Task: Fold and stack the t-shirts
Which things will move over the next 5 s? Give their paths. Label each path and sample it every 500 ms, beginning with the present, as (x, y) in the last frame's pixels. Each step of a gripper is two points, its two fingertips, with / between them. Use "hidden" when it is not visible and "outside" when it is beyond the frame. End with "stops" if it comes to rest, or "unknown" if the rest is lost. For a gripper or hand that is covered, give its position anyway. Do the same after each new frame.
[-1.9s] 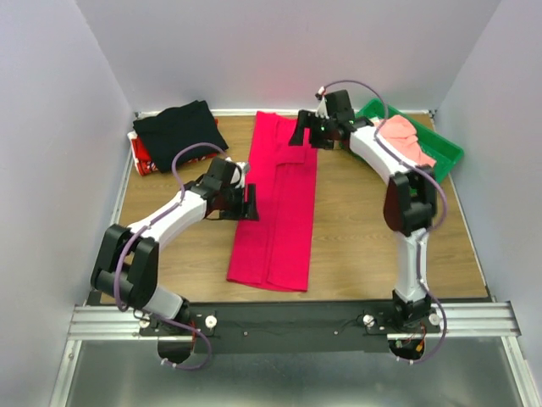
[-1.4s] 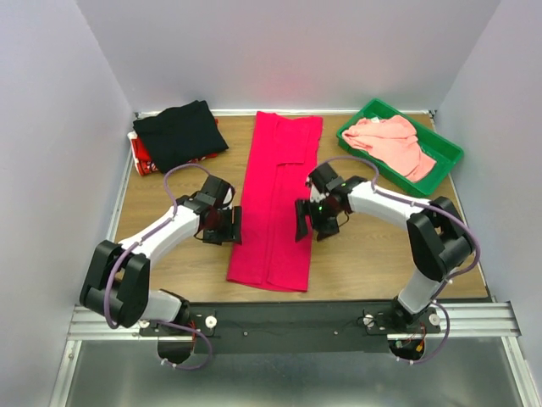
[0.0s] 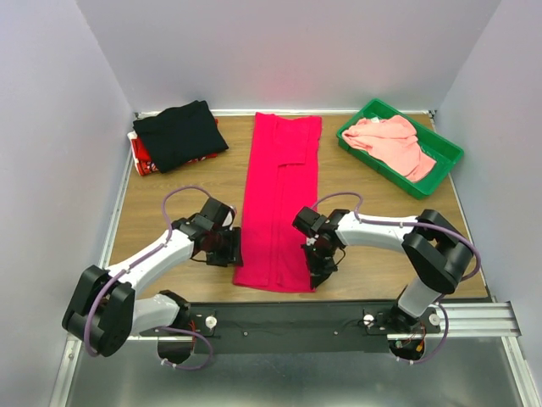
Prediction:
bright pink t-shirt: (280, 203) (282, 204) (283, 204) (284, 202) (285, 183) (285, 173) (286, 166) (287, 162) stops
robot's left gripper: (228, 264)/(242, 264) (236, 273)/(246, 272) (242, 280)/(246, 280) (249, 272)/(249, 272) (258, 236)/(258, 236) (253, 194)/(253, 194) (255, 171)/(255, 171) (252, 164)/(252, 164) (240, 163)/(257, 161) (240, 196)/(255, 195) (242, 201)/(255, 199)
robot's right gripper: (313, 286)/(313, 286) (318, 285)/(318, 285) (319, 285)/(319, 285) (320, 278)/(320, 278) (319, 231)/(319, 231) (320, 189)/(320, 189) (325, 173)/(325, 173) (322, 165)/(322, 165) (312, 154)/(333, 157) (319, 189)/(337, 192) (319, 202)/(333, 205)

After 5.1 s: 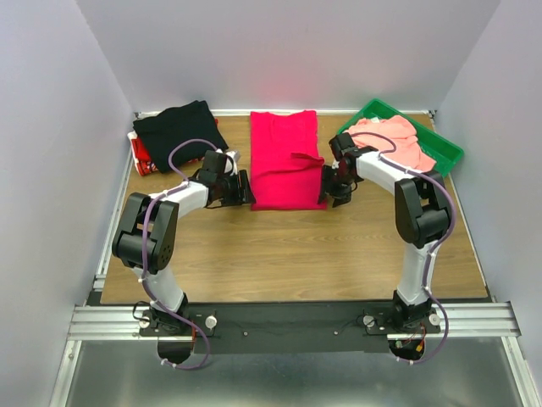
bright pink t-shirt: (287, 162) (287, 162) (287, 162) (287, 162) (288, 165) (290, 178) (292, 192) (292, 194) (292, 188) (293, 185) (294, 181)
robot's left gripper: (243, 202)/(255, 200) (246, 207)/(255, 205) (253, 207)/(256, 207) (257, 206)/(257, 206) (251, 195)/(251, 195) (246, 202)/(246, 202) (247, 203)/(247, 203) (252, 184)/(252, 184) (252, 166)/(252, 166) (257, 155)/(257, 155) (257, 159)/(257, 159)
robot's right gripper: (319, 202)/(333, 206) (320, 204)/(328, 206) (321, 206)/(325, 207) (322, 207)/(322, 207) (329, 196)/(329, 196) (336, 209)/(336, 209) (341, 203)/(341, 203) (336, 185)/(336, 185) (333, 167)/(333, 167) (335, 157)/(335, 157) (332, 160)/(332, 160)

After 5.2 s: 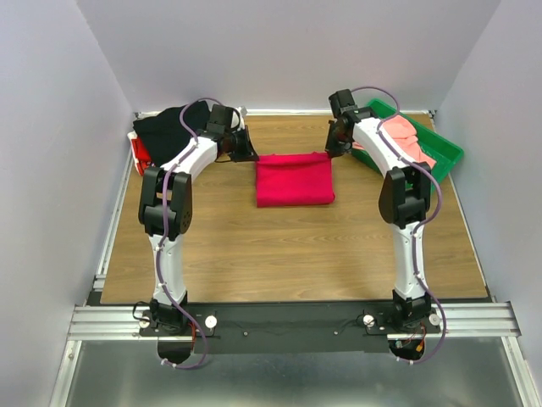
bright pink t-shirt: (294, 180) (293, 176) (293, 172) (293, 172) (293, 172) (294, 173) (295, 175) (279, 165) (236, 140) (225, 128) (204, 118)
robot's left gripper: (257, 158)/(257, 158) (246, 152)/(261, 146) (241, 161)/(258, 155) (248, 165)/(263, 163) (254, 167)/(267, 165) (259, 166)/(271, 164) (273, 172)/(282, 169) (269, 156)/(269, 156) (226, 129)/(226, 129) (216, 116)/(216, 116) (191, 99)/(191, 99)
robot's right gripper: (331, 156)/(331, 156) (320, 143)/(336, 146) (313, 139)/(332, 143) (301, 155)/(318, 159) (302, 162)/(319, 166) (301, 167)/(317, 171) (300, 169)/(316, 173) (301, 173)/(317, 177) (303, 176)/(319, 180) (303, 179)/(320, 182) (304, 181)/(320, 184)

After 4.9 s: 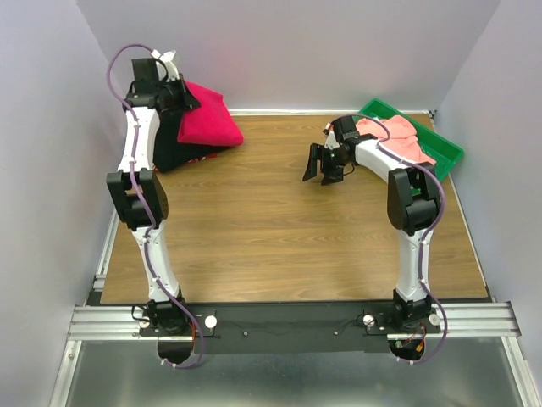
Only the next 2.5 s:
bright pink t-shirt: (207, 117) (196, 119) (186, 129) (182, 133) (176, 135) (172, 136)
robot's left gripper: (198, 103)/(198, 103) (181, 97)/(181, 97) (154, 123)/(168, 118) (145, 132)/(169, 124) (197, 140)/(223, 136) (228, 153)/(254, 152)
robot's right gripper: (304, 180)/(320, 183) (303, 181)/(320, 185) (304, 182)/(321, 186) (311, 170)/(330, 173) (321, 166)/(342, 169) (331, 170)/(352, 174)

